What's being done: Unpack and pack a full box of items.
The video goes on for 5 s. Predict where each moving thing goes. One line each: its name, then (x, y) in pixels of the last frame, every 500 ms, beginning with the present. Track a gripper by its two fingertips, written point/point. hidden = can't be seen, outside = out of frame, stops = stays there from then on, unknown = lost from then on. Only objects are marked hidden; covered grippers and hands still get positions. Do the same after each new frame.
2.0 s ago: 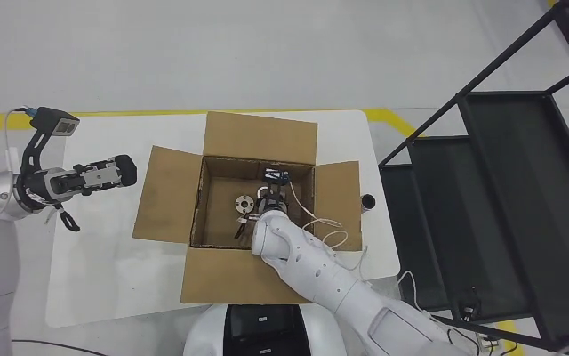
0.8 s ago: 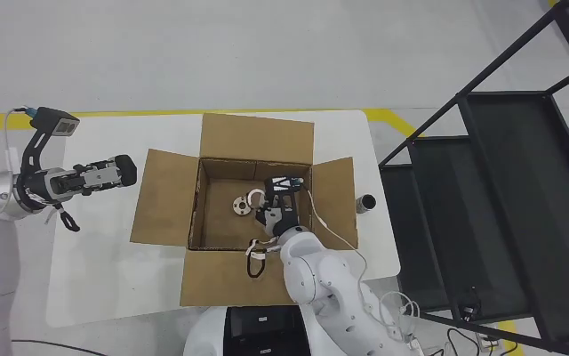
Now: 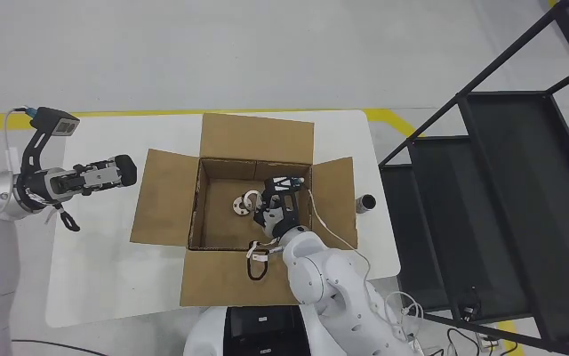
white ring: (252, 199) (296, 190) (350, 178) (374, 200) (371, 220) (365, 228) (364, 229) (362, 229) hidden hidden hidden
robot's right gripper: (257, 197)/(258, 197) (258, 199)/(259, 198) (356, 177)/(356, 177) (376, 202)/(376, 202) (379, 225)/(380, 226) (369, 231)/(370, 231) (365, 231)/(366, 231) (357, 222)/(386, 240) (375, 193)/(407, 220) (325, 171)/(374, 172) (245, 216)/(296, 198)

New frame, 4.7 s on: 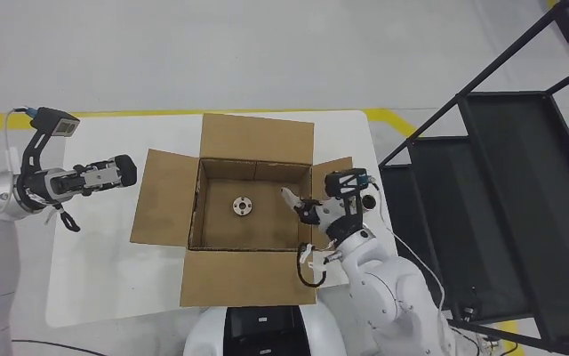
robot's right gripper: (278, 192)/(332, 177) (240, 216)/(290, 204) (238, 214)/(288, 204) (238, 214)/(288, 204) (238, 214)/(288, 204) (210, 220)/(253, 199) (208, 213)/(251, 194) (214, 213)/(258, 198) (215, 215)/(259, 202) (221, 209)/(255, 201) (227, 206)/(244, 202)

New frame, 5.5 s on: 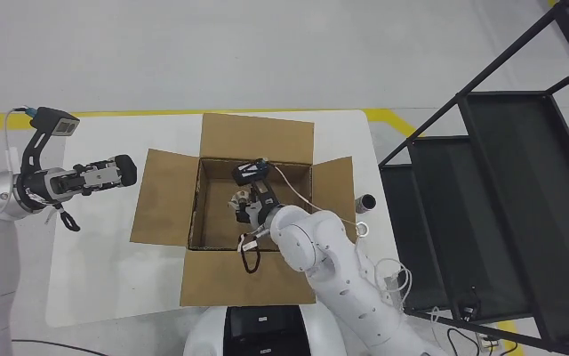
silver metal flange: (240, 200) (238, 200) (237, 199) (246, 203) (289, 202) (350, 198) (369, 220) (361, 240) (354, 249) stops
robot's right gripper: (230, 205)/(249, 198) (228, 203)/(246, 196) (228, 203)/(246, 196) (227, 207)/(246, 199) (308, 182)/(319, 182) (368, 182)/(374, 188) (362, 216)/(373, 224) (351, 237)/(365, 244) (344, 242)/(358, 248) (339, 241)/(360, 251) (339, 229)/(373, 245)

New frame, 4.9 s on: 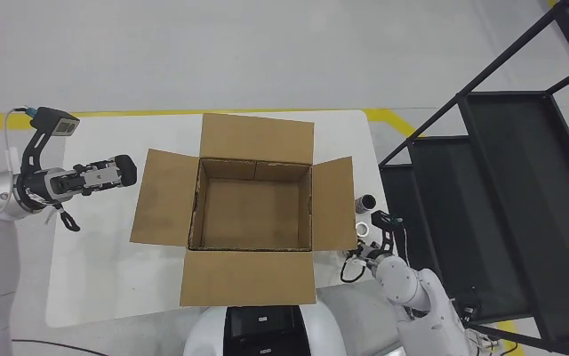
robot's right gripper: (335, 234)/(370, 249) (360, 215)/(387, 231) (360, 215)/(387, 231) (342, 237)/(377, 248) (331, 241)/(369, 251) (337, 244)/(361, 251) (344, 242)/(359, 247) (348, 244)/(349, 244) (334, 234)/(366, 244) (327, 240)/(367, 251) (324, 236)/(363, 246)

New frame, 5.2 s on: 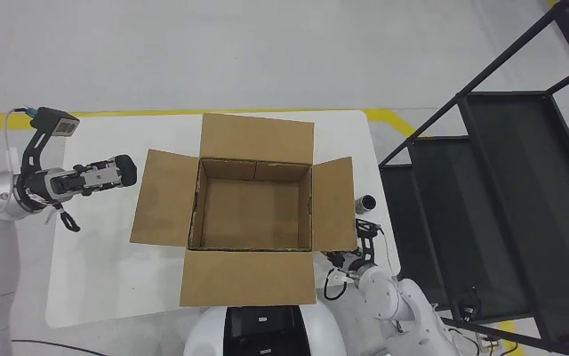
dark round bearing: hidden hidden hidden hidden hidden hidden hidden (366, 222) (366, 187) hidden hidden
robot's right gripper: (316, 245)/(355, 254) (301, 247)/(337, 254) (313, 230)/(347, 241) (330, 238)/(371, 249) (330, 238)/(371, 250) (334, 240)/(363, 249) (344, 239)/(361, 244) (367, 214)/(382, 222) (344, 180)/(361, 183) (257, 208)/(279, 203) (238, 206)/(258, 202)

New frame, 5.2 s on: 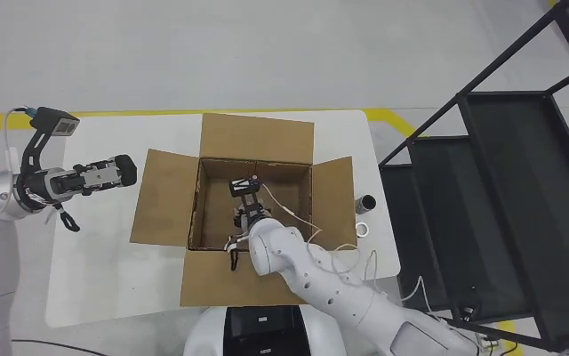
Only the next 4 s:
robot's right gripper: (236, 210)/(255, 205) (236, 210)/(254, 206) (226, 211)/(259, 204) (214, 210)/(266, 201) (291, 166)/(335, 170) (375, 162)/(405, 187) (366, 192)/(403, 215) (350, 215)/(391, 230) (353, 221)/(385, 234)

